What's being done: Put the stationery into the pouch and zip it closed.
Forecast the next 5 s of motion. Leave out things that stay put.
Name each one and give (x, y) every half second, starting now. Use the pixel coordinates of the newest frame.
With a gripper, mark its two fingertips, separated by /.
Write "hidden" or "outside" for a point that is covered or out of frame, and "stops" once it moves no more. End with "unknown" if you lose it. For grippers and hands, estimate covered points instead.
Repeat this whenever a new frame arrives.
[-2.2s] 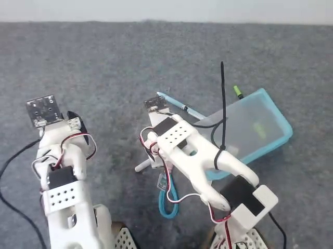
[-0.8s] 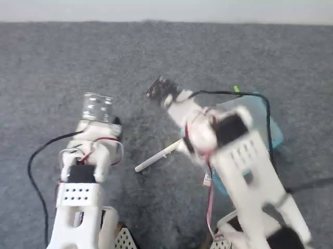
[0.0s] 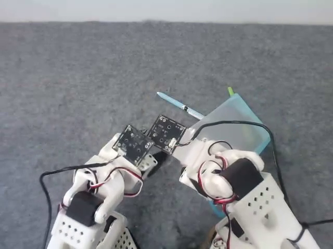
translucent mesh pouch with blue trim: (224, 139) (224, 139) (222, 140) (219, 140) (217, 140) (215, 141) (212, 142) (206, 141) (185, 118) (172, 111) (176, 113)
left gripper: (147, 133)/(169, 150) (144, 126)/(167, 141) (139, 129)/(163, 139) (144, 133)/(167, 148) (142, 134)/(165, 150) (142, 134)/(164, 150) (145, 132)/(164, 147) (152, 125)/(161, 136) (140, 122)/(144, 124) (129, 122)/(133, 124) (138, 135)/(143, 136)
right gripper: (183, 149)/(180, 153) (185, 147)/(181, 151) (186, 152)/(183, 156) (182, 160)/(178, 164) (180, 159)/(176, 163) (177, 162)/(173, 166) (172, 168)/(168, 173) (169, 171)/(166, 176) (182, 158)/(178, 162) (192, 143)/(188, 148) (190, 153)/(185, 157)

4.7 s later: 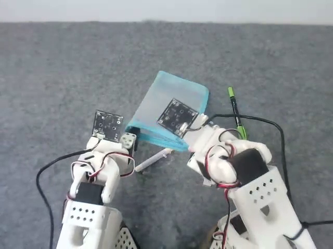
translucent mesh pouch with blue trim: (170, 110) (180, 114) (169, 112) (159, 110) (149, 108) (135, 109) (126, 107) (119, 105) (129, 106) (169, 110) (170, 110)
white and green glue stick: hidden (223, 147) hidden hidden hidden hidden hidden hidden (221, 145) (215, 144) (187, 157)
left gripper: (128, 127)/(133, 128) (145, 140)/(149, 142) (135, 137)/(140, 139) (126, 133)/(130, 135) (116, 131)/(120, 132) (100, 130)/(105, 131) (92, 127)/(96, 129) (85, 125)/(90, 127) (96, 125)/(100, 127) (133, 127)/(137, 129) (134, 125)/(138, 129)
right gripper: (193, 142)/(189, 146) (187, 160)/(183, 164) (192, 151)/(188, 155) (197, 142)/(193, 146) (203, 135)/(197, 140) (208, 136)/(196, 145) (216, 139)/(203, 148) (222, 142)/(211, 150) (226, 142)/(217, 147) (219, 141)/(211, 146) (190, 151)/(183, 158)

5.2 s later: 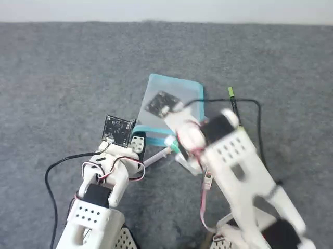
translucent mesh pouch with blue trim: (170, 110) (161, 105) (155, 100) stops
white and green glue stick: (180, 151) hidden (126, 87) (128, 84) stops
green and black marker: (237, 116) (237, 116) (237, 116) hidden hidden hidden (237, 116) (238, 116) (239, 116) (214, 134) (195, 147)
right gripper: (182, 145)/(176, 151) (172, 117)/(165, 123) (164, 100)/(154, 107) (175, 95)/(163, 103) (212, 110)/(199, 117) (232, 122)/(219, 127) (240, 123)/(228, 127) (244, 124)/(236, 126) (244, 124)/(240, 126) (222, 140)/(218, 143) (203, 150)/(199, 154)

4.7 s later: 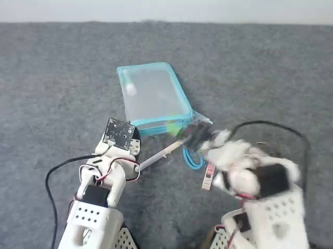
translucent mesh pouch with blue trim: (154, 99) (154, 99) (154, 99) (154, 99) (147, 99) (139, 100) (155, 105) (129, 100) stops
white and green glue stick: (129, 83) (129, 83) (129, 83) (129, 83) (124, 83) (121, 81) (147, 83) (124, 75) stops
green and black marker: (197, 146) (194, 147) (183, 135) (167, 115) (154, 113) (137, 110) (152, 103) (139, 90) stops
small pink stationery box: (209, 175) (209, 175) (209, 175) (209, 175) (209, 175) (209, 175) (209, 175) (209, 175) (210, 172) (216, 156) (222, 141)
left gripper: (130, 122)/(134, 126) (130, 122)/(134, 126) (130, 122)/(134, 126) (130, 122)/(134, 126) (121, 123)/(125, 126) (107, 124)/(111, 126) (122, 126)/(126, 128) (98, 121)/(102, 123) stops
right gripper: (206, 150)/(202, 155) (200, 150)/(197, 153) (189, 137)/(185, 141) (173, 117)/(169, 121) (188, 122)/(179, 129) (213, 135)/(202, 142) (215, 147)/(203, 153) (215, 153)/(203, 159) (215, 159)/(206, 162) (220, 145)/(212, 147) (226, 131)/(217, 133)

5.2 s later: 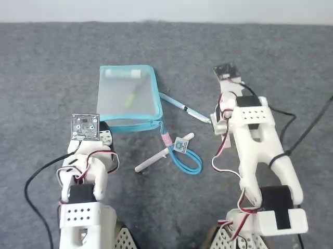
translucent mesh pouch with blue trim: (130, 99) (130, 99) (130, 99) (130, 99) (130, 99) (130, 99) (135, 97) (146, 97) (146, 97) (145, 97) (142, 96)
white and green glue stick: (123, 74) (123, 74) (123, 74) (123, 74) (123, 74) (123, 74) (125, 72) (133, 72) (132, 73) (127, 74) (125, 73)
green and black marker: (137, 90) (137, 90) (137, 90) (137, 90) (137, 90) (137, 90) (140, 88) (148, 88) (147, 88) (145, 88) (142, 88)
small pink stationery box: (225, 134) (224, 133) (223, 134) hidden hidden hidden (191, 140) (178, 147) hidden hidden hidden
left gripper: (99, 120)/(103, 121) (99, 120)/(103, 121) (99, 120)/(103, 121) (99, 120)/(103, 121) (99, 120)/(103, 121) (99, 120)/(103, 121) (110, 121)/(114, 123) (124, 122)/(129, 124) (124, 122)/(129, 124) (132, 123)/(136, 125) (129, 122)/(133, 125)
right gripper: (228, 125)/(220, 127) (227, 124)/(219, 126) (230, 122)/(217, 126) (229, 130)/(217, 133) (225, 132)/(216, 135) (229, 132)/(221, 135) (196, 138)/(189, 144) (180, 143)/(174, 149) (168, 125)/(161, 131) (165, 116)/(158, 121) (166, 118)/(159, 123)

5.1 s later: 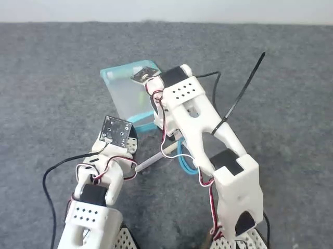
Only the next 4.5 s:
small pink stationery box: hidden hidden hidden hidden hidden hidden (236, 138) (195, 142) hidden hidden
right gripper: (166, 119)/(159, 125) (201, 126)/(194, 130) (236, 132)/(228, 135) (238, 133)/(228, 136) (236, 136)/(226, 139) (237, 138)/(228, 141) (240, 139)/(232, 143) (201, 142)/(195, 148) (172, 130)/(166, 135) (155, 110)/(148, 116)

